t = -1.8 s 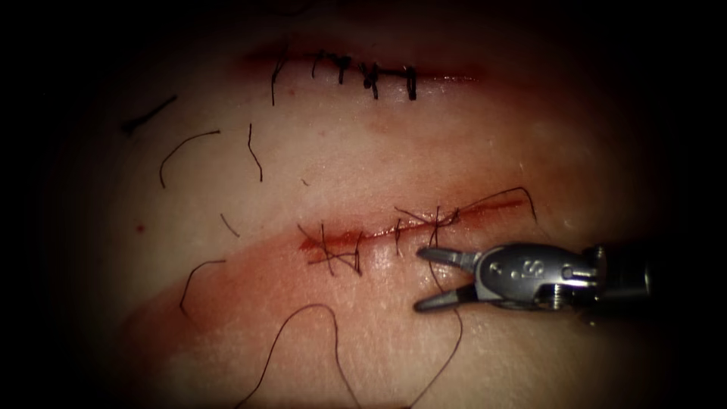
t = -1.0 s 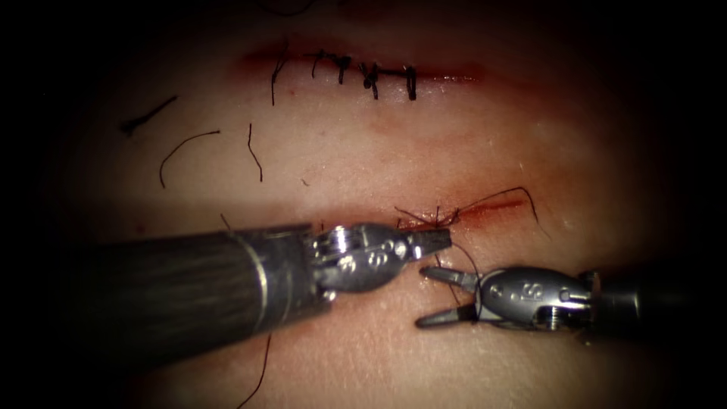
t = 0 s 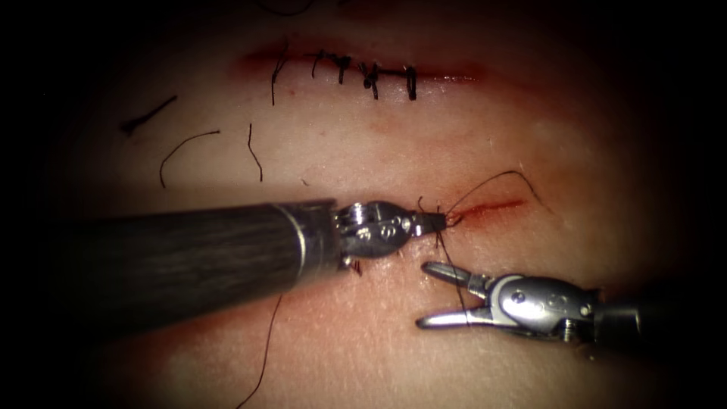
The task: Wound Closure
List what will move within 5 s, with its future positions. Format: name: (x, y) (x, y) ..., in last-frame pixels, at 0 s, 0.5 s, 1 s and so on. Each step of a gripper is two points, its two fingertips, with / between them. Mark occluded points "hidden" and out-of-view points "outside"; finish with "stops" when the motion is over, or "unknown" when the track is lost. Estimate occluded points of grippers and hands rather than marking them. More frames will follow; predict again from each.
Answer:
long black suture thread: (361, 259) (361, 270) (360, 273) (363, 272) (366, 270) (366, 270) (363, 266) (363, 248) (354, 235) (349, 222) (347, 210)
black suture tail piece: (503, 185) (479, 162) (480, 160) (484, 159) (485, 158) (475, 160) (458, 136) (462, 159) (458, 187) (455, 219) (451, 250)
left gripper: (445, 218)/(445, 225) (457, 237)/(457, 244) (447, 245)/(447, 253) (453, 248)/(453, 255) (461, 250)/(461, 258) (460, 250)/(460, 258) (457, 254)/(457, 262) (431, 213)/(431, 220) (418, 160)/(419, 167) (416, 113)/(416, 120) (417, 77)/(417, 84)
right gripper: (423, 267)/(417, 323) (424, 247)/(413, 304) (441, 213)/(424, 258) (462, 176)/(438, 207) (474, 166)/(448, 186) (465, 161)/(438, 177) (435, 166)/(431, 170) (439, 193)/(434, 198) (437, 222)/(432, 227) (434, 250)/(430, 254) (433, 275)/(429, 279)

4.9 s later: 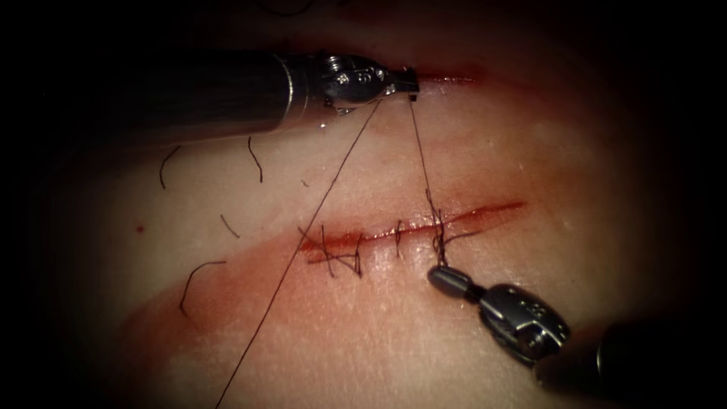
long black suture thread: (346, 210) (351, 208) (355, 206) (358, 203) (358, 197) (352, 189) (345, 180) (335, 174) (311, 173) (295, 176) (286, 180)
black suture tail piece: (453, 245) (441, 268) (430, 291) (420, 312) (416, 326) (413, 345) (414, 356) (435, 354) (476, 292) (474, 176) (420, 175)
left gripper: (416, 77)/(416, 85) (423, 74)/(423, 82) (431, 70)/(431, 78) (438, 62)/(438, 70) (443, 37)/(443, 44) (446, 17)/(446, 24) (441, 18)/(445, 31) (423, 41)/(428, 57) (397, 71)/(398, 79) (381, 87)/(382, 95) (379, 89)/(380, 98)
right gripper: (433, 272)/(428, 276) (433, 287)/(429, 292) (433, 302)/(431, 308) (432, 317)/(431, 323) (426, 331)/(426, 336) (422, 348)/(422, 353) (418, 361)/(421, 384) (428, 372)/(434, 407) (462, 322)/(459, 352) (461, 208)/(446, 251) (421, 196)/(406, 234)

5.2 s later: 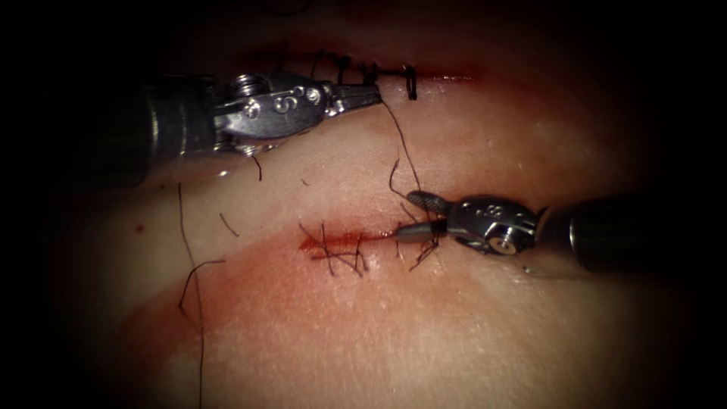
long black suture thread: (284, 182) (284, 182) (284, 182) (287, 181) (290, 180) (290, 180) (291, 180) (293, 180) (293, 181) (250, 189) (207, 197)
black suture tail piece: (398, 183) (386, 193) (389, 212) stops
left gripper: (379, 91)/(381, 100) (383, 89)/(384, 98) (385, 87)/(386, 97) (386, 83)/(387, 93) (388, 79)/(390, 89) (394, 77)/(395, 87) (399, 81)/(400, 91) (400, 83)/(401, 94) (386, 85)/(387, 95) (316, 84)/(318, 94) (247, 83)/(249, 92)
right gripper: (408, 197)/(393, 234) (400, 199)/(385, 235) (385, 199)/(369, 237) (400, 200)/(385, 240) (418, 200)/(403, 240) (407, 195)/(391, 235) (384, 198)/(369, 239) (383, 201)/(371, 234) (394, 213)/(391, 222) (454, 227)/(449, 251) (515, 240)/(508, 280)

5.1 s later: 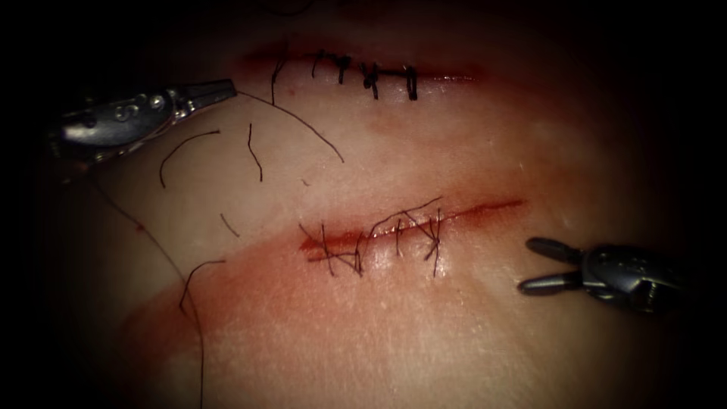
long black suture thread: (199, 199) (198, 218) (204, 222) (209, 216) (220, 203) (232, 190) (239, 182) stops
left gripper: (233, 83)/(235, 92) (207, 118)/(235, 171) (229, 153)/(250, 197) (271, 183)/(274, 197) (327, 214)/(331, 240) (382, 246)/(388, 284) (376, 282)/(381, 327) (277, 324)/(278, 370) (197, 357)/(193, 402) (202, 355)/(191, 390) (218, 358)/(202, 389)
right gripper: (527, 243)/(519, 286) (525, 268)/(517, 312) (524, 284)/(515, 327) (517, 292)/(507, 335) (500, 299)/(490, 344) (483, 306)/(473, 354) (470, 307)/(461, 356) (465, 298)/(455, 347) (460, 292)/(449, 342) (458, 297)/(448, 346) (459, 301)/(450, 350)

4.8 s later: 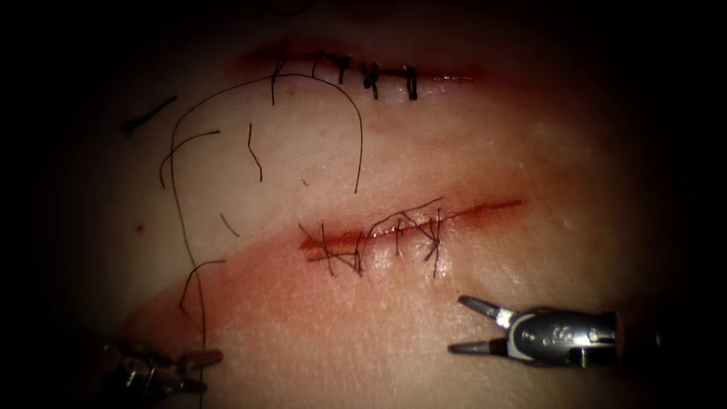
long black suture thread: (239, 182) (235, 182) (231, 182) (231, 182) (231, 182) (231, 182) (234, 182) (352, 153) (466, 97) (476, 78) (471, 74)
curved metal suture needle: hidden hidden hidden hidden hidden hidden hidden (286, 382) (462, 274) (482, 249) (473, 239)
bent black thread scrap: (197, 281) (193, 278) (192, 285) (192, 285) (192, 285) (192, 288) (190, 289) (390, 204) hidden hidden (575, 91)
left gripper: (222, 356)/(207, 389) (214, 361)/(195, 390) (190, 358)/(173, 387) (147, 259)/(160, 320) (166, 326)/(192, 375) (168, 321)/(190, 360) (184, 332)/(184, 339) (400, 232)/(401, 237) (628, 116)/(628, 124) (598, 63)/(607, 95) (485, 69)/(518, 157)
right gripper: (458, 299)/(449, 349) (460, 303)/(451, 352) (461, 303)/(451, 352) (460, 303)/(450, 352) (448, 307)/(437, 356) (447, 313)/(438, 363) (448, 315)/(438, 365) (441, 316)/(431, 366) (438, 317)/(428, 367) (455, 334)/(445, 385) (479, 336)/(469, 388)

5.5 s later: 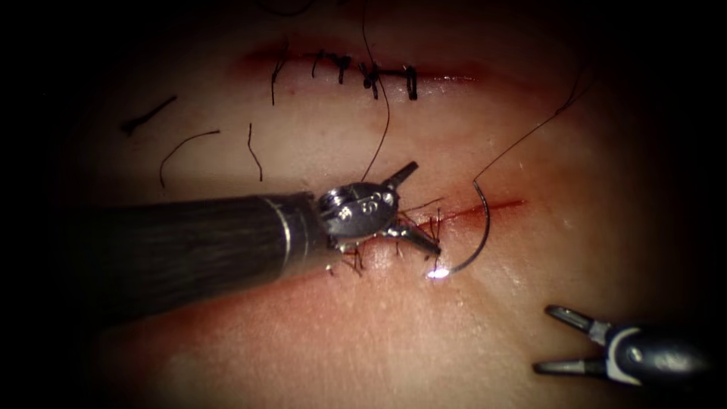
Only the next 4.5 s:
long black suture thread: (471, 74) (471, 74) (471, 74) (471, 74) (475, 72) (482, 69) stops
curved metal suture needle: (473, 239) (473, 239) (473, 239) (473, 239) (477, 218) (486, 184) (484, 176) (480, 174) (494, 177) (507, 180)
left gripper: (416, 164)/(440, 251) (464, 221)/(483, 276) (475, 231)/(487, 265) (471, 243)/(481, 279) (466, 233)/(475, 262) (462, 209)/(469, 225) (456, 202)/(463, 215) (450, 200)/(458, 212) (446, 191)/(467, 229) (442, 183)/(477, 245)
right gripper: (545, 309)/(534, 368) (553, 306)/(538, 364) (551, 313)/(536, 371) (544, 317)/(529, 374) (549, 279)/(527, 329) (563, 214)/(529, 254) (537, 159)/(500, 191) (502, 106)/(463, 131) (501, 117)/(474, 135) (499, 127)/(485, 140)

